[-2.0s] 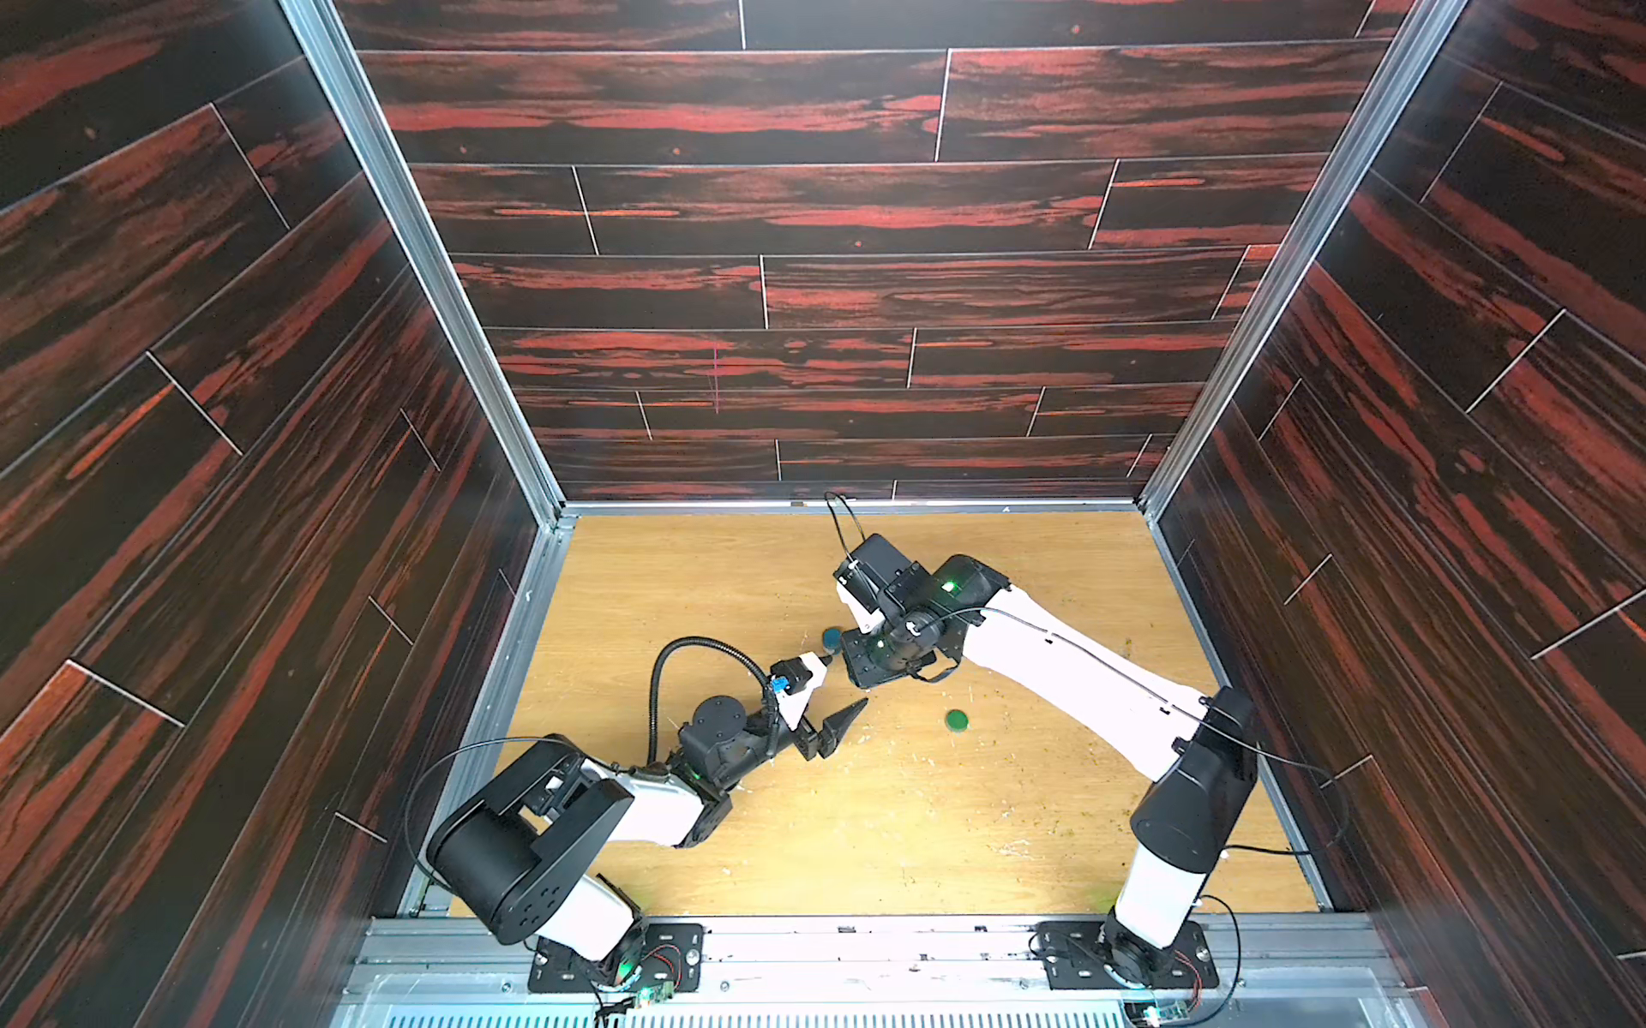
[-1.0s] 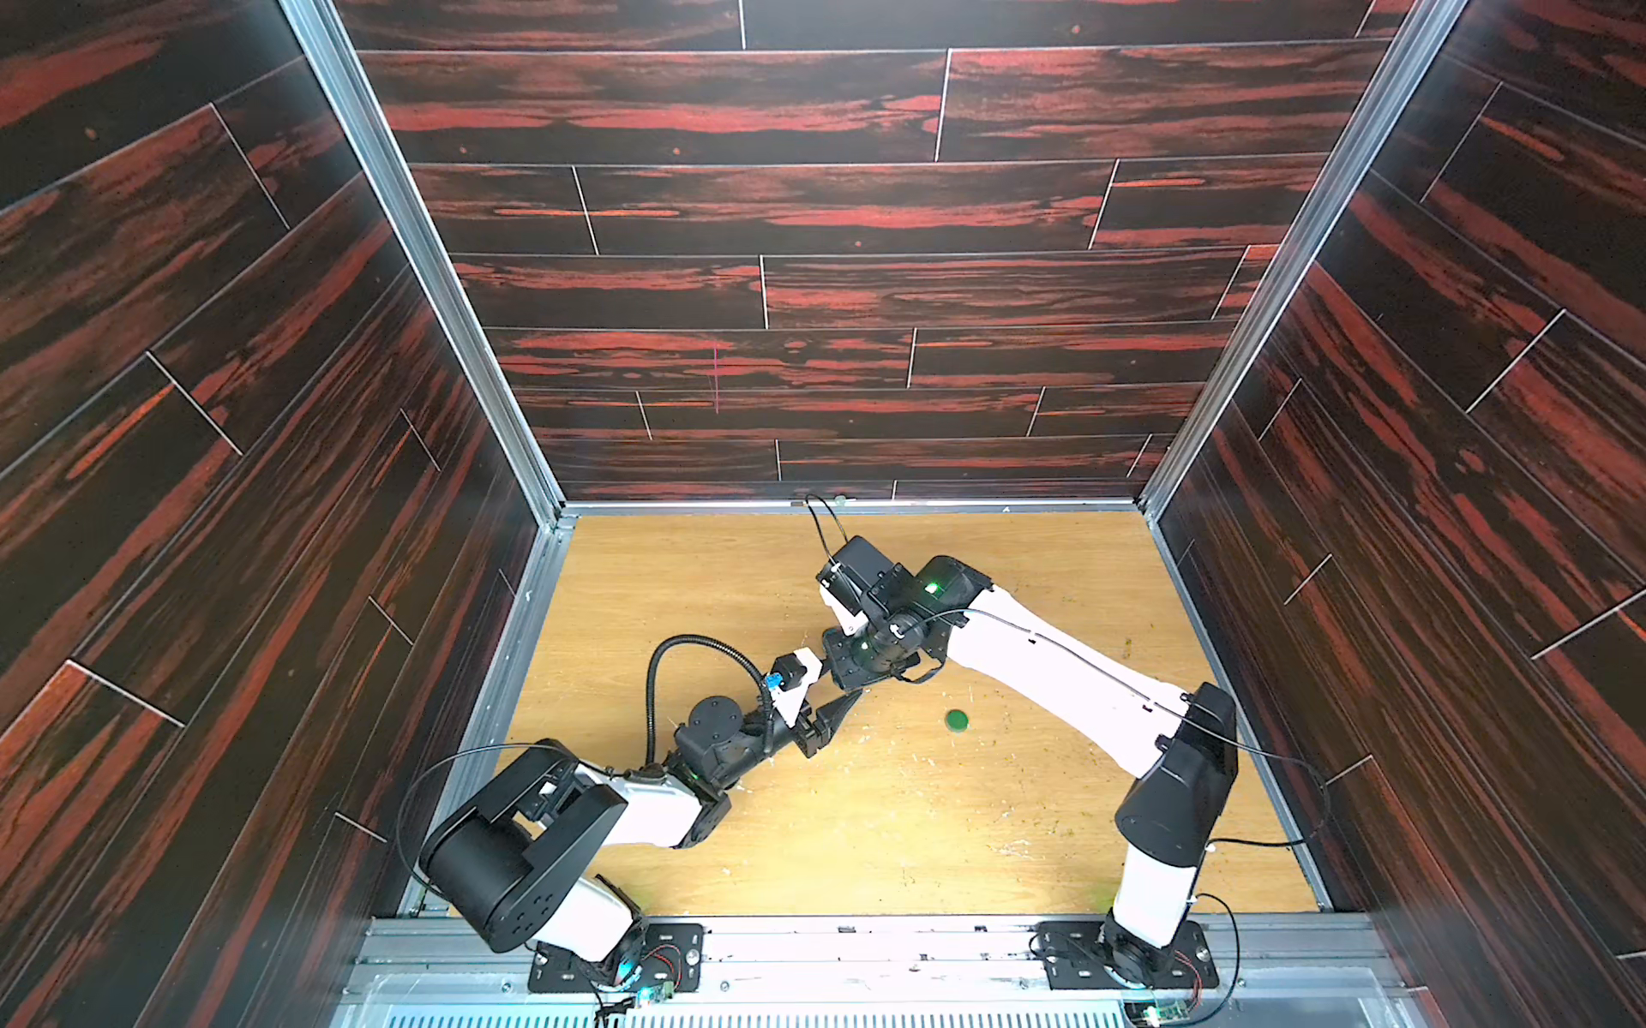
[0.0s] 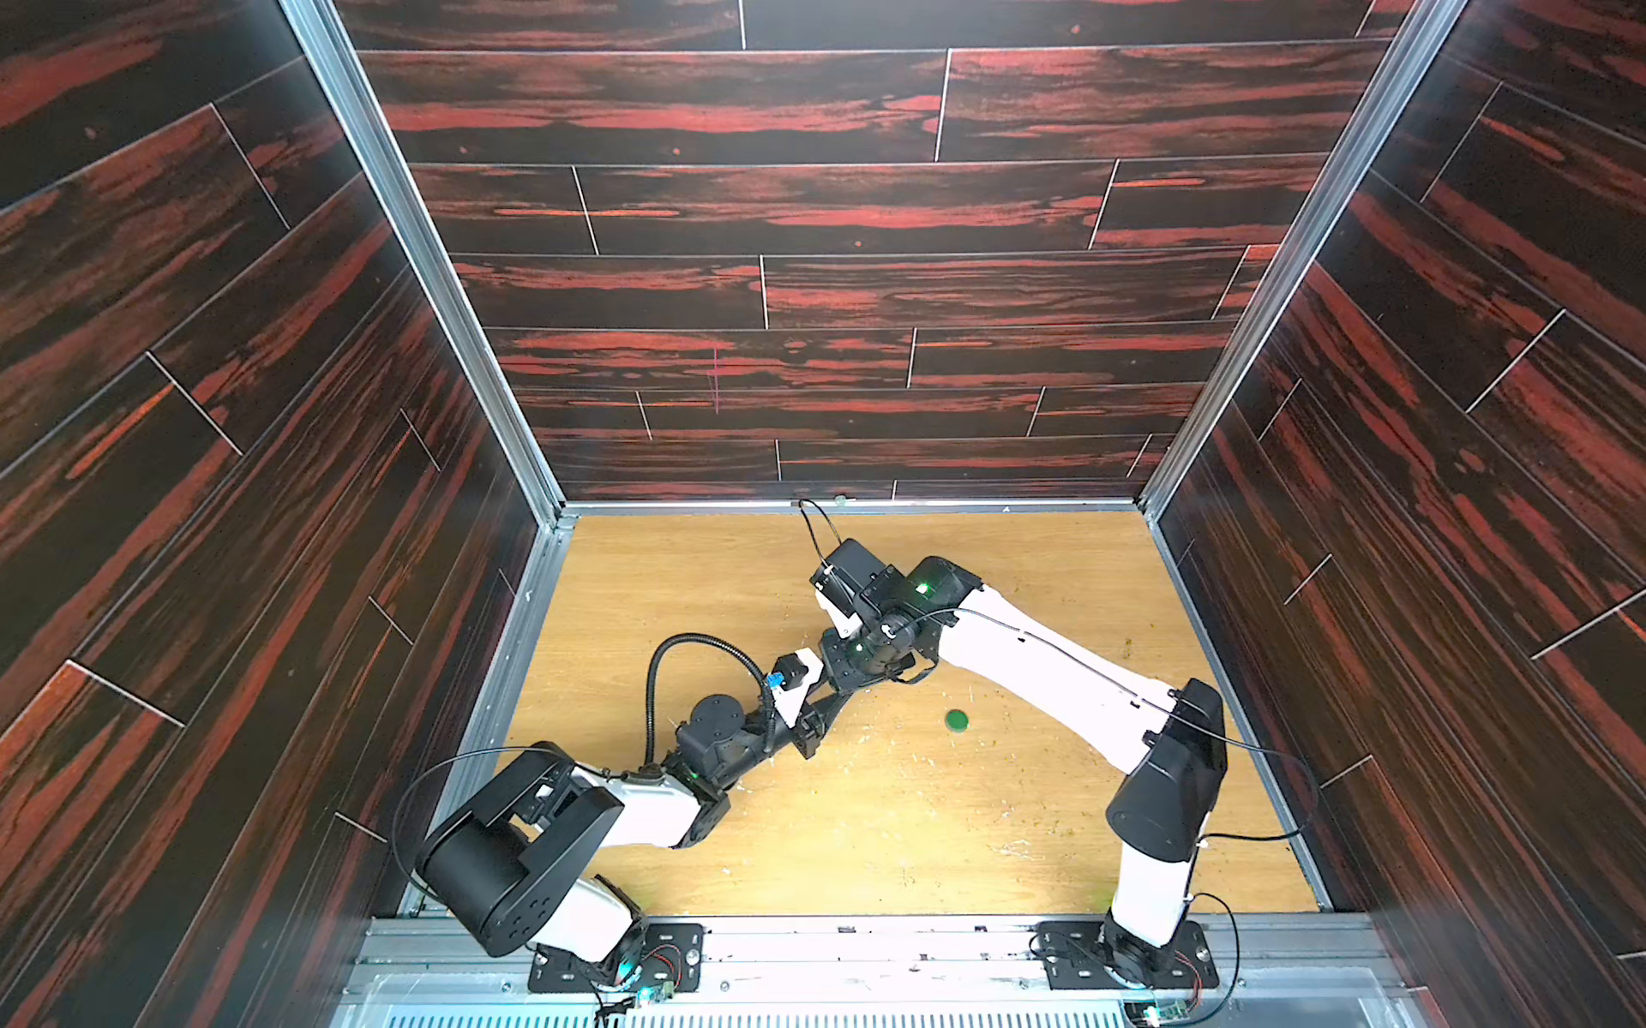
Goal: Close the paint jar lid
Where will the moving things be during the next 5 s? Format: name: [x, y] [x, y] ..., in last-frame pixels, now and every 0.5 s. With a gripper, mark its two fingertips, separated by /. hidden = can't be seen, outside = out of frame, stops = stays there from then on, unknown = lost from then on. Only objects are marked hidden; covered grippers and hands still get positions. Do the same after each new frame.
robot's right gripper: [831, 679]/[855, 671] [824, 665]/[877, 648] [910, 653]/[971, 646] [930, 710]/[984, 707] [933, 717]/[975, 716] [939, 723]/[972, 723] [945, 722]/[970, 722] [948, 723]/[970, 722] [924, 672]/[945, 671] [863, 664]/[885, 658] [847, 683]/[869, 675]

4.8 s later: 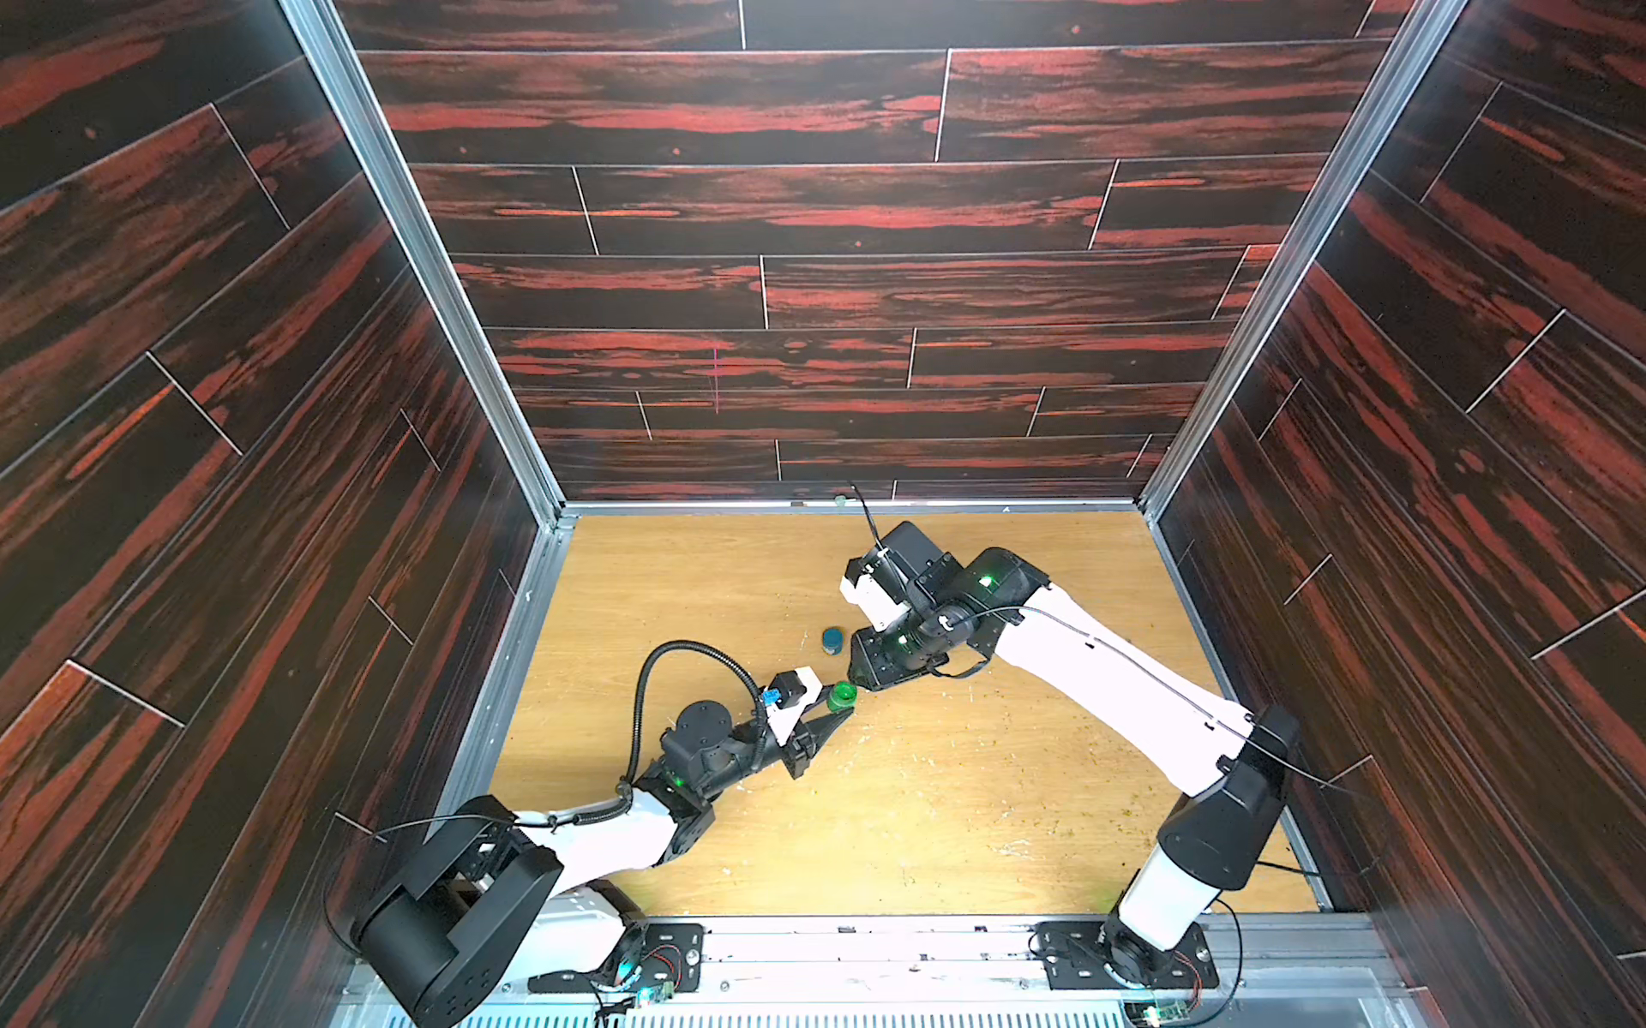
robot's right gripper: [851, 679]/[874, 672] [839, 692]/[862, 684] [836, 695]/[858, 686] [833, 699]/[857, 690] [823, 700]/[863, 684] [835, 677]/[883, 660] [846, 690]/[894, 674] stops

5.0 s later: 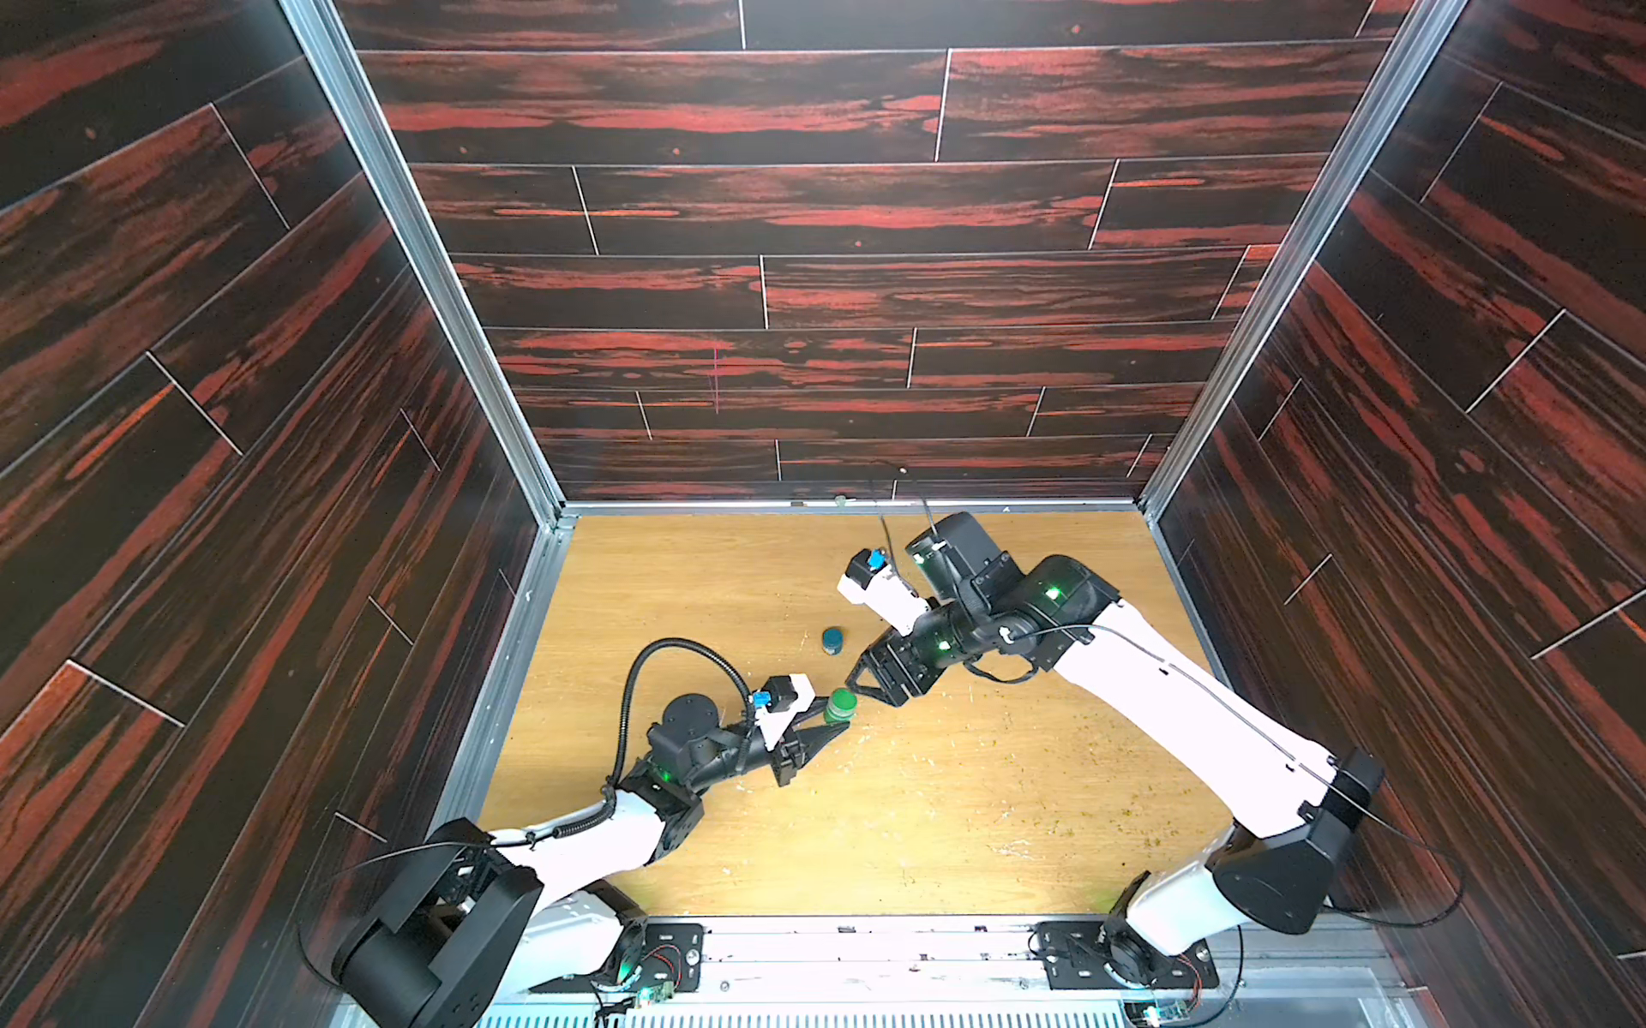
green paint jar: [841, 707] [838, 712] [837, 712] [836, 711] [835, 709] [833, 730] [833, 761] [833, 761] [833, 761] hidden hidden
green jar lid: [844, 702] [841, 707] [840, 707] [838, 706] [838, 704] [865, 737] [912, 790] [930, 798] stops
robot's left gripper: [837, 703]/[847, 724] [841, 705]/[849, 726] [839, 703]/[848, 724] [837, 702]/[846, 722] [836, 699]/[845, 719] [835, 696]/[846, 721] [825, 680]/[844, 714] [788, 661]/[829, 704] [734, 659]/[790, 686] [696, 665]/[760, 683] [700, 663]/[763, 684]
robot's right gripper: [849, 686]/[882, 653] [838, 714]/[864, 678] [837, 714]/[862, 683] [834, 713]/[858, 684] [833, 711]/[858, 684] [835, 709]/[859, 682] [839, 710]/[866, 684] [880, 699]/[914, 684] [863, 746]/[901, 730] [818, 760]/[859, 742] [821, 768]/[852, 754]

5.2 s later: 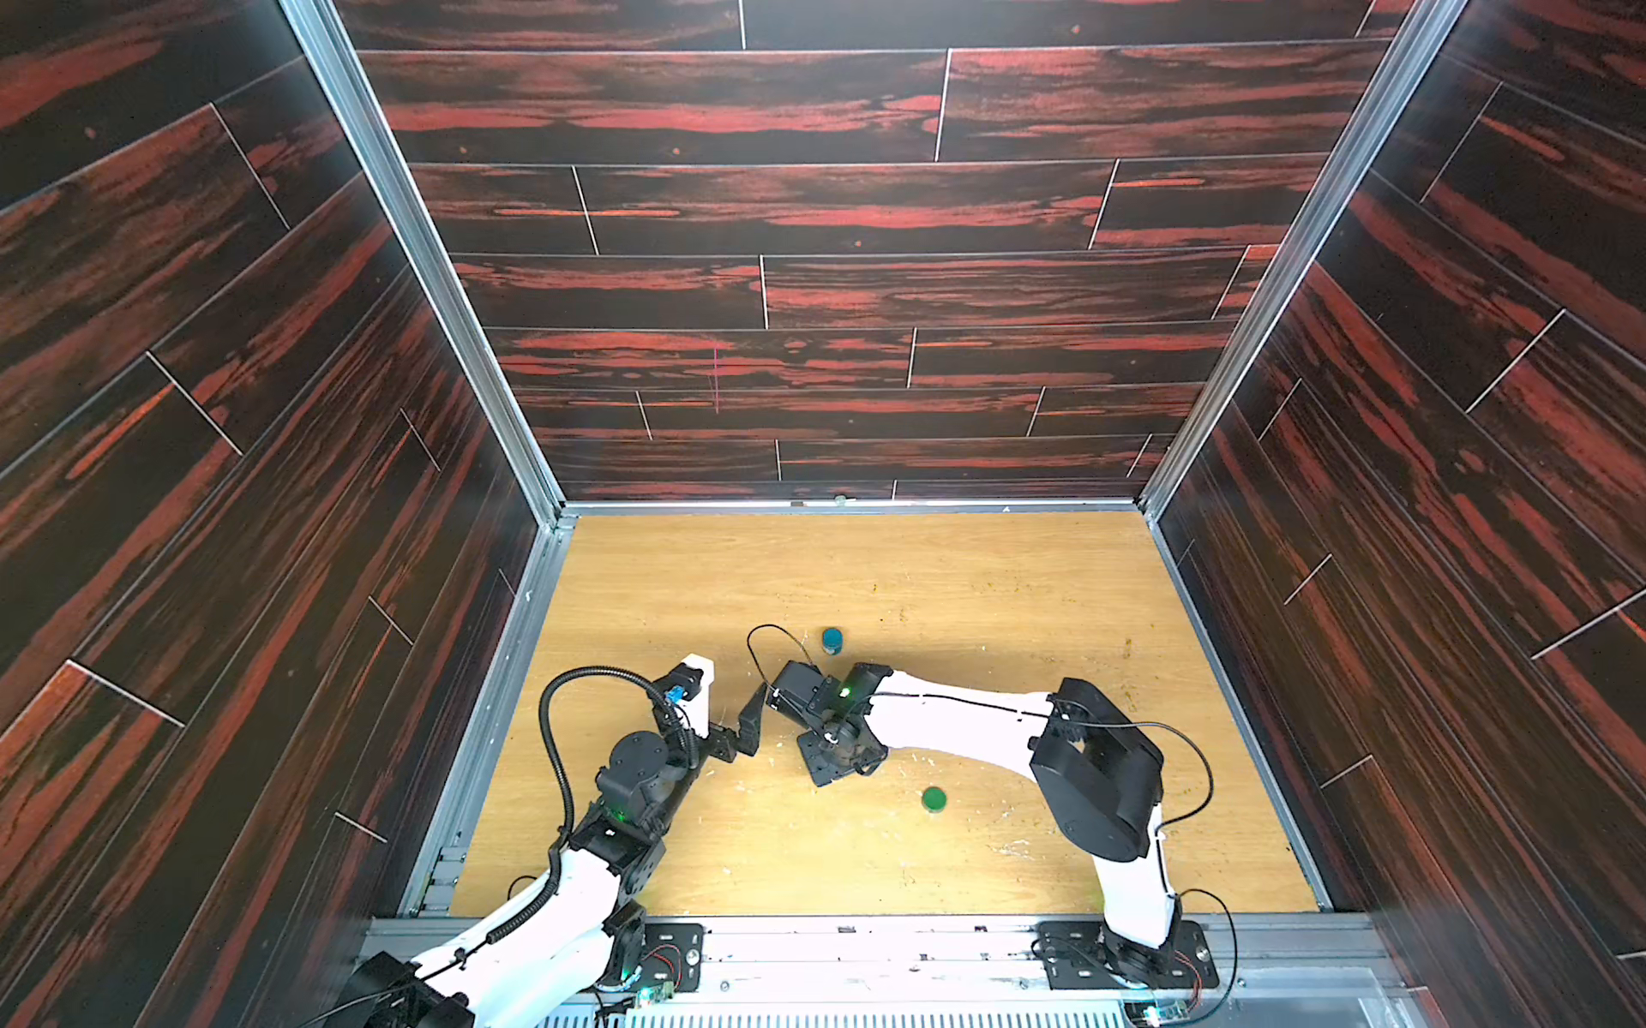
robot's left gripper: [700, 663]/[764, 685] [703, 663]/[765, 687] [703, 664]/[766, 687] [707, 664]/[769, 690] [777, 687]/[821, 737] [838, 677]/[871, 730] [857, 683]/[881, 726] [864, 690]/[881, 722] stops
robot's right gripper: [821, 768]/[851, 755] [821, 771]/[850, 758] [823, 768]/[848, 758] [827, 763]/[849, 755] [874, 702]/[897, 697] [867, 709]/[891, 703] [860, 708]/[883, 703] stops

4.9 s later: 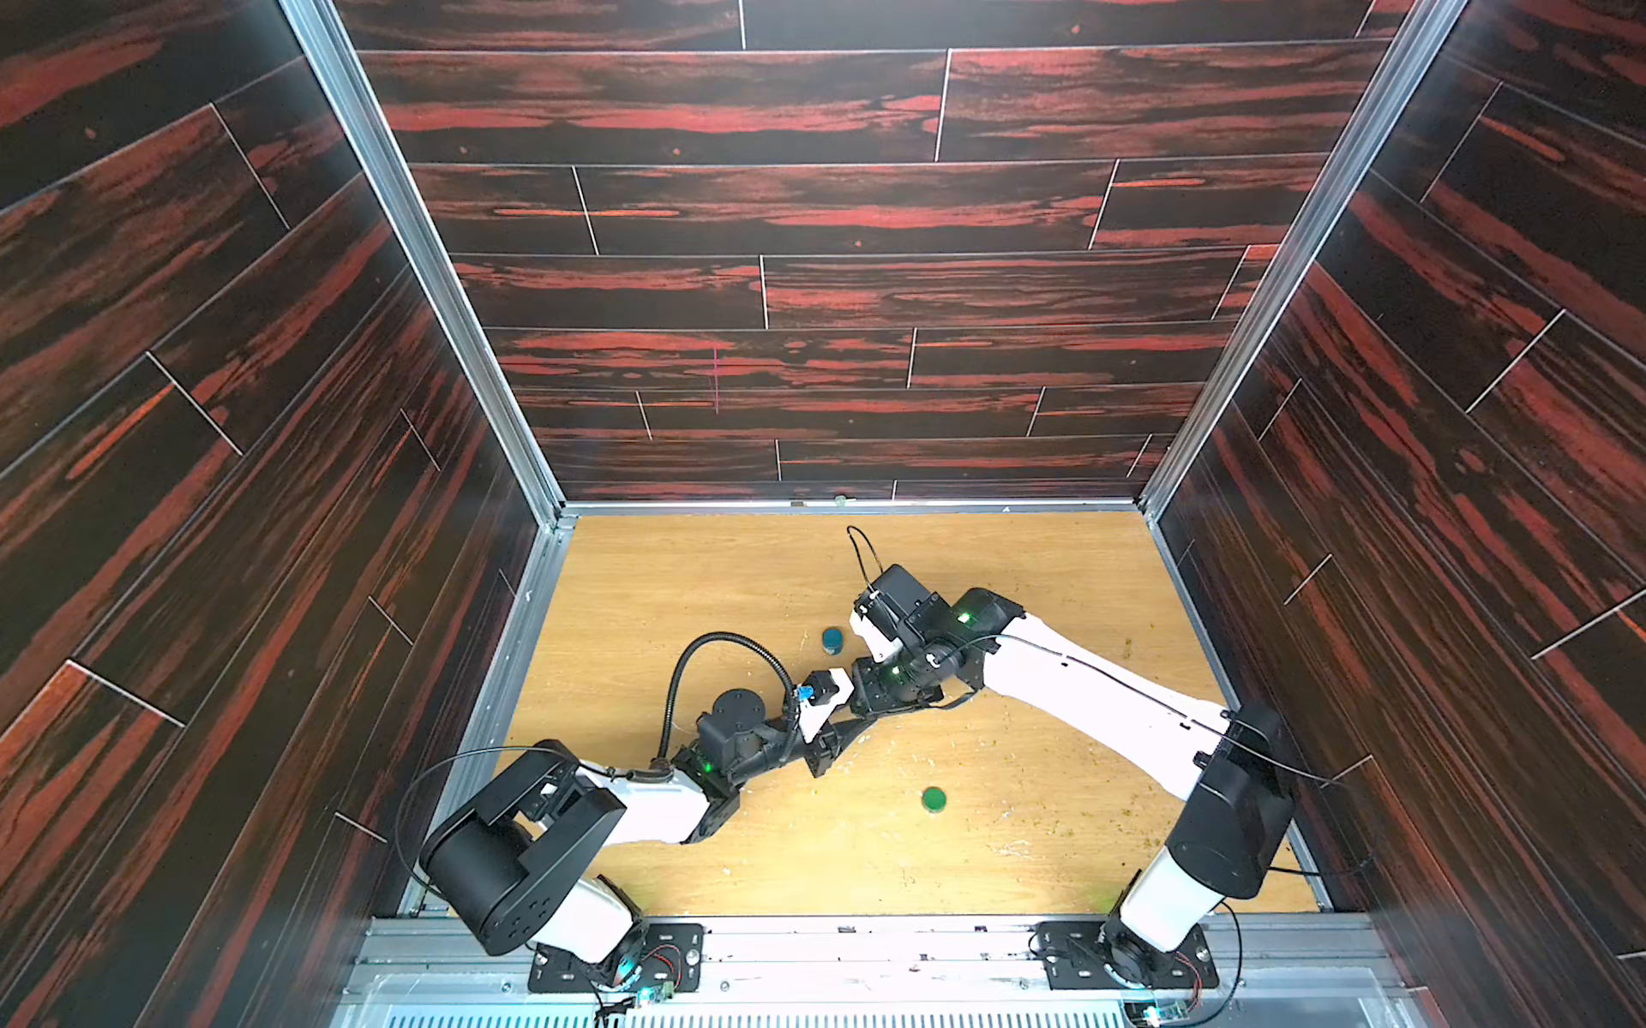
green paint jar: hidden hidden hidden [852, 689] [844, 693] [836, 710] [834, 715] stops
robot's left gripper: [865, 696]/[877, 718] [865, 697]/[877, 718] [861, 694]/[873, 714] [851, 681]/[865, 702] [844, 685]/[858, 705] [833, 708]/[846, 729] stops
robot's right gripper: [853, 708]/[876, 703] [848, 706]/[878, 701] [857, 675]/[919, 665] [921, 645]/[990, 634] [955, 652]/[1025, 647] [919, 761]/[970, 752] [914, 801]/[954, 787] [924, 812]/[956, 801] [921, 807]/[949, 797] [923, 806]/[944, 800] [880, 735]/[899, 727]

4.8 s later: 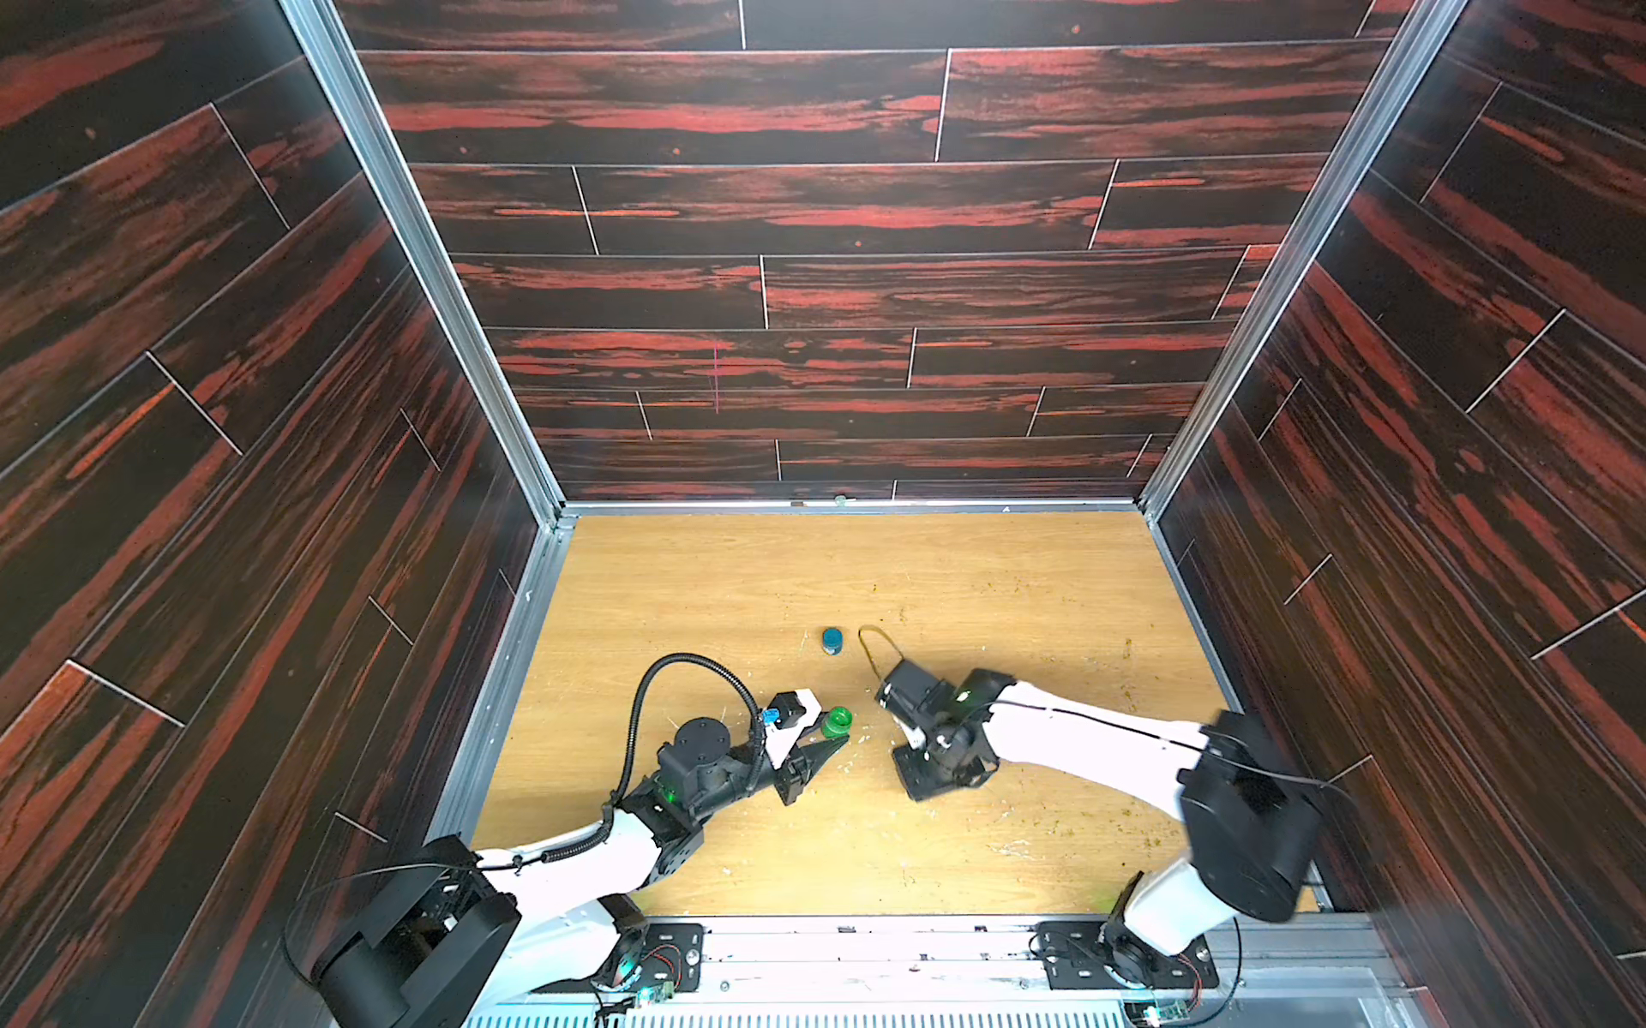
robot's right gripper: [911, 790]/[931, 783] [863, 715]/[881, 704] [860, 732]/[876, 721] [852, 727]/[868, 718] [844, 730]/[861, 722] [842, 731]/[858, 723] [839, 735]/[859, 725] [828, 733]/[864, 717] [851, 712]/[890, 696] stops

